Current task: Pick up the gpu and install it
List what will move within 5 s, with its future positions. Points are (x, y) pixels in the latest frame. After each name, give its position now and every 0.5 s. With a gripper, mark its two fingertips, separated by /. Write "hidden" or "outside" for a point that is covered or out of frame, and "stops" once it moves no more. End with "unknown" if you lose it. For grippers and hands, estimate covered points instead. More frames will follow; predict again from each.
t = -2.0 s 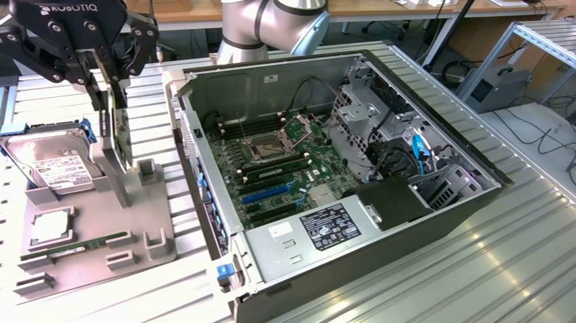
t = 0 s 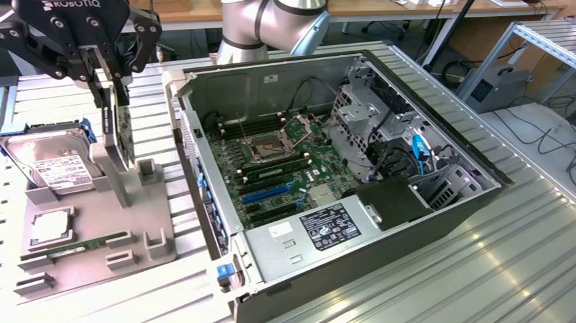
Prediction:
graphics card: (117, 126) (119, 125) (122, 125) (124, 124) (126, 124) (127, 124) (129, 123) (130, 123) stops
gripper: (123, 101)/(106, 103) (125, 100)/(108, 103) (128, 100)/(111, 102) (129, 100)/(113, 102) (131, 100)/(114, 102) (132, 99)/(115, 101) (134, 99)/(117, 101) (135, 99)/(118, 101) (136, 99)/(120, 101) stops

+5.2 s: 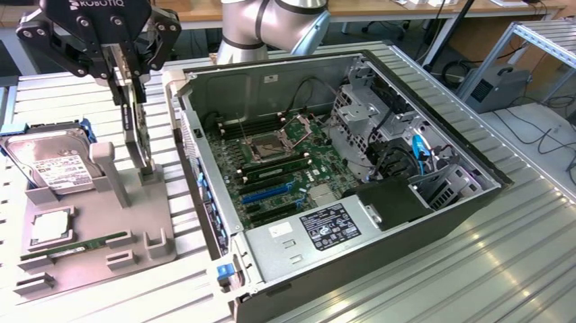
graphics card: (134, 122) (136, 121) (139, 121) (141, 121) (143, 120) (145, 120) (147, 119) (149, 119) (151, 118) (153, 118) (156, 118)
gripper: (140, 98)/(124, 100) (142, 98)/(126, 100) (144, 98)/(128, 100) (146, 97)/(129, 99) (148, 97)/(131, 99) (150, 97)/(133, 99) (152, 96)/(135, 98) (153, 96)/(137, 98) (156, 96)/(139, 98) stops

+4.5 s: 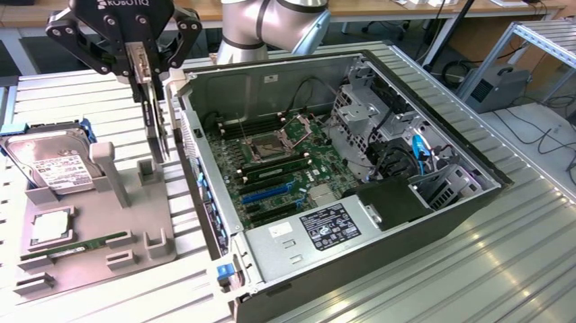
graphics card: (153, 118) (156, 118) (158, 117) (159, 117) (161, 116) (164, 116) (166, 116) (168, 115) (170, 115) (174, 114) (183, 113)
gripper: (158, 95)/(142, 97) (160, 95)/(144, 97) (162, 95)/(146, 97) (164, 95)/(148, 96) (165, 94)/(150, 96) (167, 94)/(152, 96) (169, 94)/(154, 96) (171, 93)/(156, 95) (173, 93)/(157, 95) (174, 93)/(159, 95) (183, 92)/(168, 93)

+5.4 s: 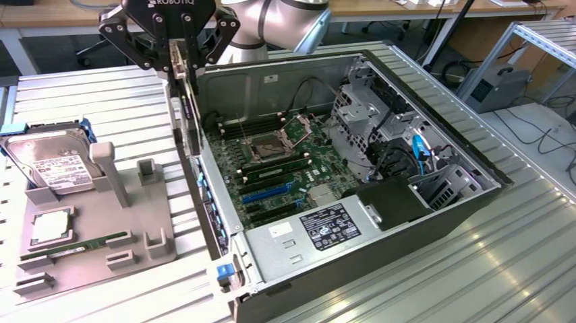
graphics card: (188, 112) (194, 111) (198, 111) (200, 110) (203, 110) (206, 109) (209, 109) (212, 109) (214, 108) stops
gripper: (190, 91)/(175, 92) (198, 89)/(183, 91) (199, 89)/(185, 91) (201, 89)/(187, 91) (204, 89)/(189, 90) (206, 88)/(192, 90) (209, 88)/(195, 89) (212, 87)/(197, 89) (214, 87)/(200, 89) (216, 87)/(202, 88) (218, 86)/(204, 88)

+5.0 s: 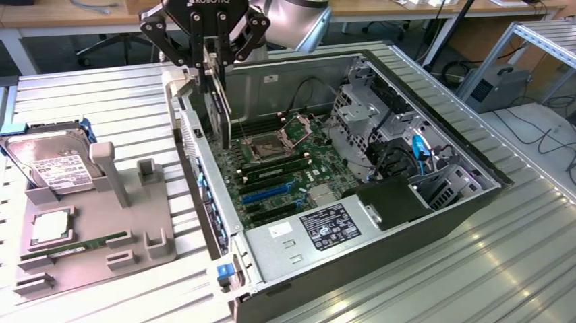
graphics card: (219, 108) (221, 107) (223, 106) (225, 106) (228, 106) (230, 105) (232, 105) (234, 104) (236, 104) stops
gripper: (218, 86)/(204, 88) (220, 86)/(206, 88) (223, 86)/(209, 87) (225, 85)/(212, 87) (228, 85)/(214, 87) (229, 85)/(216, 86) (231, 85)/(217, 86) (233, 84)/(219, 86) (234, 84)/(221, 86) stops

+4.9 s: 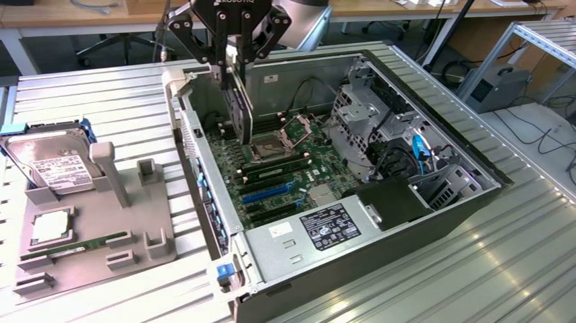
graphics card: (239, 104) (242, 104) (244, 103) (246, 102) (247, 102) (249, 102) (252, 101) (254, 101) (256, 101) stops
gripper: (238, 84)/(224, 85) (240, 83)/(226, 85) (242, 83)/(229, 84) (244, 83)/(230, 84) (245, 82)/(232, 84) (247, 82)/(234, 84) (250, 82)/(237, 83) (252, 82)/(239, 83) (254, 81)/(241, 83) stops

